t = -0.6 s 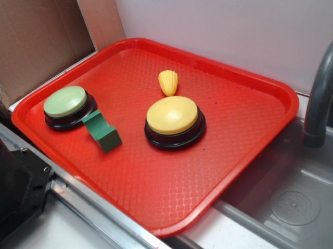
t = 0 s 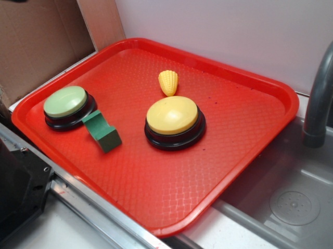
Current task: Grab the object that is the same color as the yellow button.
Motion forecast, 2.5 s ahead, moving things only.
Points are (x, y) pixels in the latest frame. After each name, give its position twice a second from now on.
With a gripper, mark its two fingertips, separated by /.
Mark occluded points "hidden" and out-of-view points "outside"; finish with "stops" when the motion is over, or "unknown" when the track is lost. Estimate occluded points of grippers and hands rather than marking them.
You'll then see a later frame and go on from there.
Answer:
yellow toy corn: (168, 82) (168, 82) (168, 82) (168, 82) (165, 78) (158, 68)
robot's right gripper: outside (66, 22)/(107, 21) (123, 55)/(161, 46) (149, 79)/(183, 69) (158, 85)/(188, 77) (155, 78)/(181, 74)

